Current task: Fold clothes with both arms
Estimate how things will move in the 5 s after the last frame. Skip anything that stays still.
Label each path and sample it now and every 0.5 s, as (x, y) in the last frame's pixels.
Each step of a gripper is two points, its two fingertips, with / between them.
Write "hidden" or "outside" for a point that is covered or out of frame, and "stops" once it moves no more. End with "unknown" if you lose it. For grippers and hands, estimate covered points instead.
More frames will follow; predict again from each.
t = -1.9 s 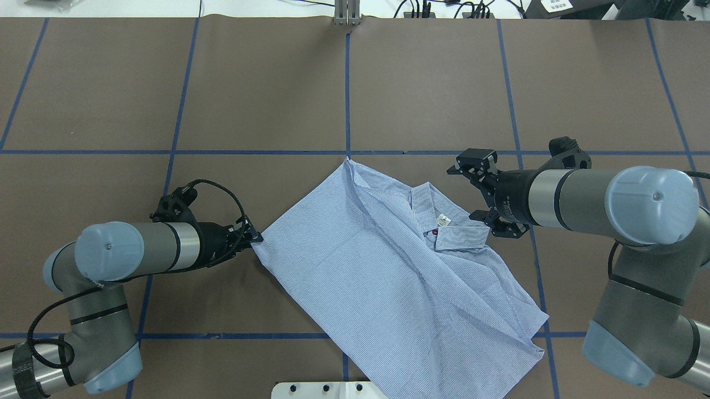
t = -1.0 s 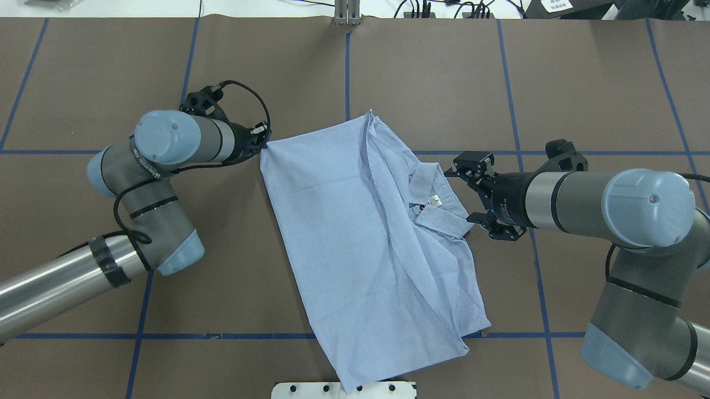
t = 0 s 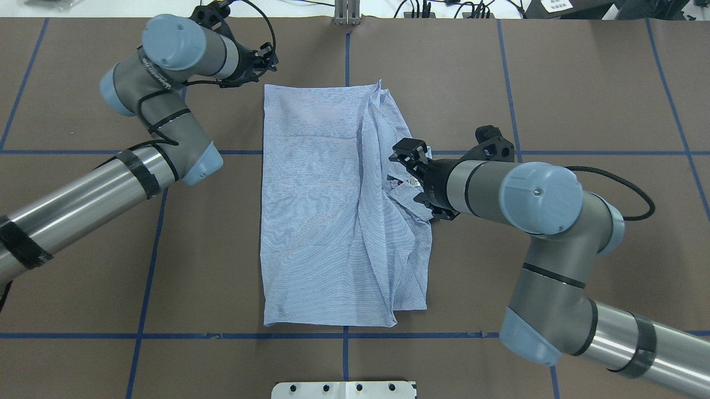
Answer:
robot's left gripper: (257, 77)/(272, 68) (204, 69)/(221, 59) (191, 69)/(208, 58) (190, 69)/(207, 59) (189, 70)/(207, 59) (189, 70)/(207, 59) (188, 70)/(206, 59) (135, 64)/(154, 56) (110, 64)/(129, 57) stops
robot's right gripper: (393, 159)/(416, 196) (361, 198)/(398, 218) (356, 239)/(399, 241) (364, 273)/(406, 264) (394, 279)/(435, 269) (456, 282)/(499, 269) (426, 253)/(469, 242) (375, 219)/(416, 208) (380, 207)/(418, 195) (438, 193)/(477, 177) (451, 181)/(491, 165)

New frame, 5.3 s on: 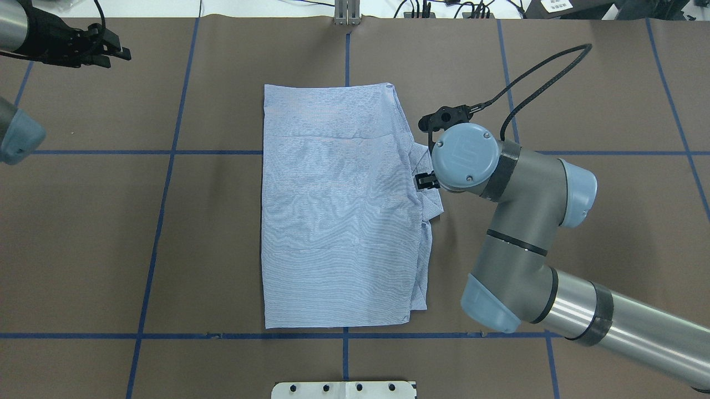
robot's left gripper: (110, 63)/(129, 56) (112, 60)/(131, 53) (112, 58)/(132, 51) (112, 58)/(132, 50) (112, 57)/(133, 49) (112, 56)/(133, 49) (111, 57)/(132, 49) (111, 57)/(132, 49) (111, 57)/(132, 49) (142, 90)/(162, 74) (205, 201)/(225, 180)
robot's right gripper: (432, 184)/(474, 174) (390, 221)/(429, 239) (382, 251)/(408, 286) (389, 266)/(410, 304) (394, 287)/(416, 324) (398, 290)/(419, 324) (401, 296)/(415, 320) (402, 303)/(406, 309) (400, 303)/(401, 303) (403, 303)/(404, 304) (406, 307)/(407, 308)

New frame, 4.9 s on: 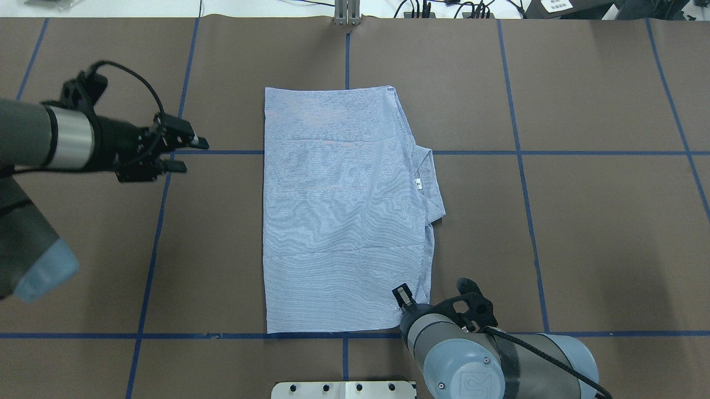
light blue striped shirt: (346, 211) (346, 211) (346, 211) (346, 211) (346, 211) (346, 212) (346, 212) (346, 219) (345, 223) (340, 193) (339, 183)
robot's left gripper: (186, 165)/(207, 145) (240, 274)/(259, 252) (261, 314)/(280, 293) (268, 315)/(285, 295) (268, 319)/(284, 300) (268, 323)/(282, 307) (273, 325)/(279, 317) (271, 325)/(271, 324) (270, 316)/(270, 315) (278, 215)/(278, 215) (261, 158)/(261, 157)
robot's right gripper: (406, 307)/(406, 307) (406, 307)/(406, 308) (406, 308)/(407, 309) (405, 308)/(406, 308) (405, 308)/(405, 309) (403, 308)/(404, 309) (403, 308)/(403, 309) (402, 305)/(402, 306) (415, 292)/(416, 293) (400, 194)/(400, 195) (393, 133)/(393, 134)

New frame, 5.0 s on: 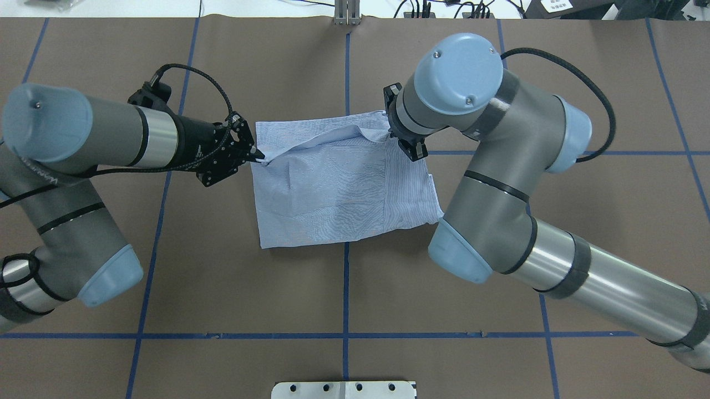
light blue striped shirt: (339, 183) (330, 170) (324, 159) (323, 149) (323, 142) stops
robot's left gripper: (261, 158)/(261, 158) (256, 125)/(257, 125) (261, 110)/(262, 110) (267, 96)/(267, 96) (267, 76)/(268, 75) (236, 67)/(256, 38) (207, 81)/(234, 58) (126, 88)/(159, 83) outside/(24, 96) outside outside
robot's right gripper: (393, 133)/(393, 134) (378, 117)/(378, 118) (374, 114)/(374, 114) (374, 108)/(374, 109) (379, 89)/(387, 101) (390, 58)/(411, 90) (415, 75)/(443, 102) (510, 79)/(546, 94) (640, 109)/(679, 112) outside outside

